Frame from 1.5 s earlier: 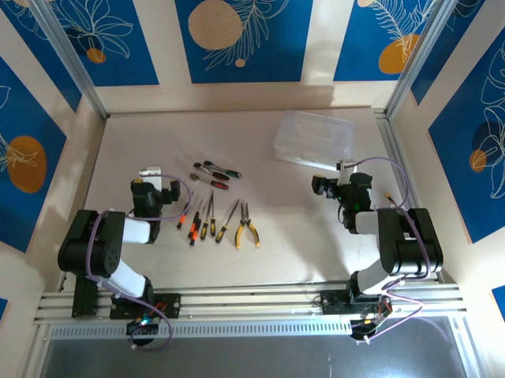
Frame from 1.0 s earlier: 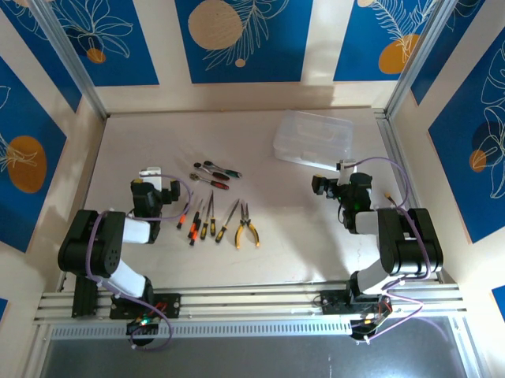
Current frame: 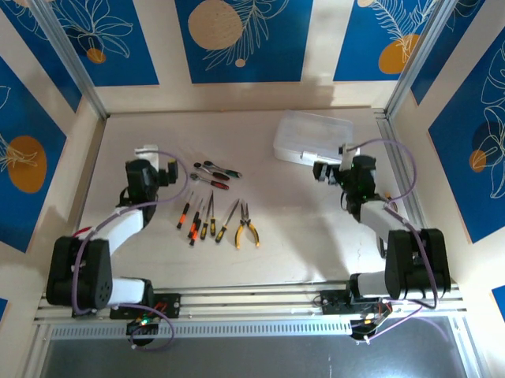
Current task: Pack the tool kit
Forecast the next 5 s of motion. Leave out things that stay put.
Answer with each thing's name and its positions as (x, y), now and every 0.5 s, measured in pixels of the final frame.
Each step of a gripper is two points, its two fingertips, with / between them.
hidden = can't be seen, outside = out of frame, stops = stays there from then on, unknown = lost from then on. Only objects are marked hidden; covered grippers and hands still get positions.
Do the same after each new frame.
clear plastic toolbox: (313, 140) (313, 140) (313, 140) (308, 149) (300, 158) (293, 166) (291, 168) (291, 168) (288, 169) (284, 170) (284, 176)
robot's left gripper: (141, 162)/(170, 162) (143, 155)/(172, 152) (146, 175)/(176, 174) (150, 179)/(179, 179) (190, 177)/(217, 183) (222, 161)/(247, 168) (230, 160)/(254, 166) stops
robot's right gripper: (320, 163)/(346, 163) (337, 103)/(363, 107) (326, 109)/(349, 112) (322, 128)/(344, 130) (301, 179)/(325, 181) (304, 164)/(328, 165) (291, 157)/(314, 154) (291, 160)/(306, 157) (291, 158)/(304, 158) (283, 169)/(303, 167) (283, 180)/(307, 179)

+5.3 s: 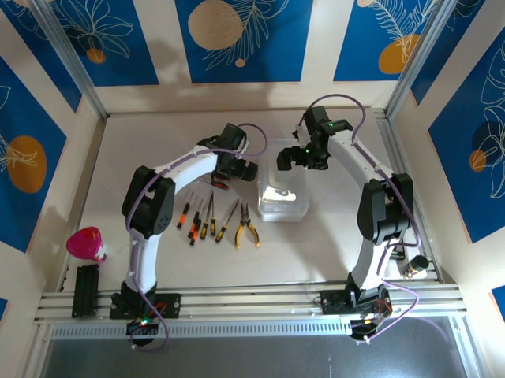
robot's left gripper: (227, 166)/(251, 174) (224, 166)/(248, 174) (223, 164)/(247, 173) (222, 163)/(247, 171) (222, 163)/(246, 171) (220, 163)/(245, 170) (228, 148)/(252, 154) (254, 151)/(274, 150) (267, 163)/(287, 161) (270, 161)/(290, 157) (271, 161)/(289, 158)
robot's right gripper: (283, 169)/(308, 168) (285, 172)/(305, 173) (295, 170)/(311, 175) (294, 172)/(304, 180) (296, 176)/(307, 187) (303, 168)/(318, 179) (301, 158)/(320, 167) (296, 157)/(308, 164) (293, 155)/(298, 159) (292, 151)/(295, 153) (293, 150)/(295, 151)

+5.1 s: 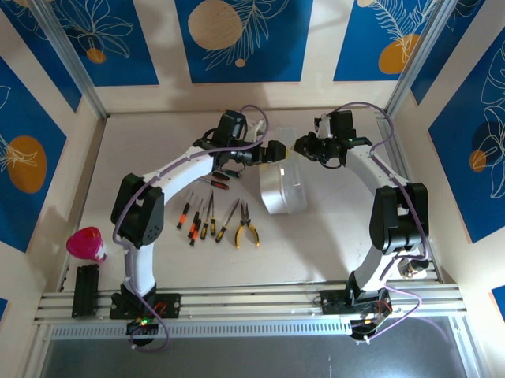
clear plastic toolbox: (281, 171) (283, 169) (284, 169) (284, 168) (285, 168) (286, 168) (296, 175) stops
robot's left gripper: (272, 161)/(289, 158) (273, 159)/(289, 156) (275, 157)/(289, 154) (279, 157)/(291, 156) (273, 160)/(283, 161) (272, 160)/(282, 162) (268, 180)/(279, 177) (259, 182)/(274, 179) (242, 177)/(262, 176) (229, 179)/(252, 180) (235, 164)/(258, 166)
robot's right gripper: (293, 150)/(295, 151) (294, 148)/(296, 149) (296, 147)/(298, 148) (295, 147)/(297, 148) (292, 148)/(294, 149) (290, 146)/(292, 146) (285, 150)/(286, 151) (287, 143)/(302, 147) (297, 155)/(324, 157) (295, 167)/(317, 168) (298, 165)/(316, 167)

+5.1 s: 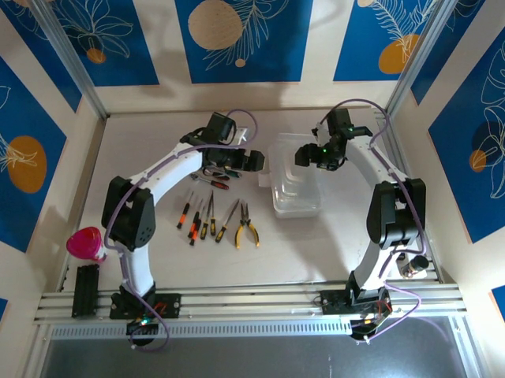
robot's left gripper: (238, 163)/(260, 165) (260, 157)/(279, 159) (272, 159)/(290, 160) (276, 155)/(294, 156) (282, 152)/(300, 152) (284, 151)/(301, 152) (284, 151)/(302, 152) (285, 152)/(302, 153) (273, 152)/(291, 154) (255, 161)/(277, 164) (251, 175)/(273, 178)
robot's right gripper: (299, 164)/(316, 166) (301, 161)/(316, 166) (301, 162)/(315, 167) (302, 158)/(322, 165) (301, 164)/(327, 159) (288, 192)/(314, 176) (285, 194)/(311, 178) (287, 192)/(312, 177) (291, 190)/(314, 176) (293, 187)/(316, 174) (296, 181)/(319, 169)

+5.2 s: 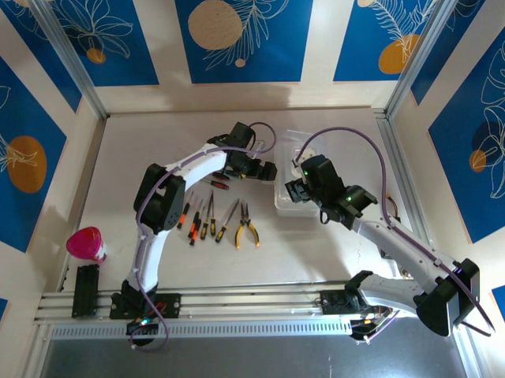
robot's left gripper: (251, 176)/(273, 179) (252, 175)/(273, 178) (252, 175)/(274, 178) (252, 175)/(274, 178) (252, 175)/(274, 178) (256, 154)/(277, 158) (271, 149)/(289, 151) (282, 149)/(299, 149) (289, 148)/(306, 147) stops
robot's right gripper: (295, 182)/(320, 170) (312, 169)/(340, 170) (306, 164)/(332, 168) (304, 166)/(326, 170) (307, 165)/(324, 168) (310, 162)/(322, 168) (309, 162)/(321, 168) (306, 162)/(321, 169) (315, 154)/(339, 157) (296, 187)/(325, 175) (289, 193)/(316, 178)

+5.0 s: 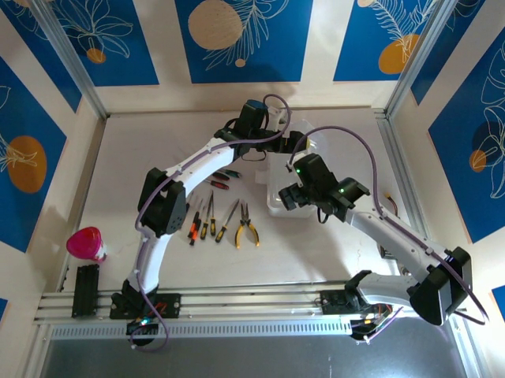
clear plastic toolbox: (297, 171) (300, 172) (299, 172) (301, 172) (301, 172) (305, 172) (307, 172) (306, 172) (305, 172) (308, 171) (312, 170)
robot's left gripper: (292, 146)/(309, 146) (286, 147)/(304, 148) (242, 155)/(263, 155) (249, 174)/(271, 176) (252, 175)/(274, 177) (254, 175)/(275, 176) (257, 175)/(277, 176) (261, 174)/(280, 174) stops
robot's right gripper: (289, 193)/(316, 178) (296, 188)/(323, 175) (296, 187)/(322, 174) (297, 186)/(324, 174) (297, 184)/(323, 173) (309, 179)/(336, 171) (312, 178)/(339, 171) (311, 179)/(338, 172) (310, 179)/(336, 172) (309, 180)/(336, 172) (324, 172)/(352, 166)

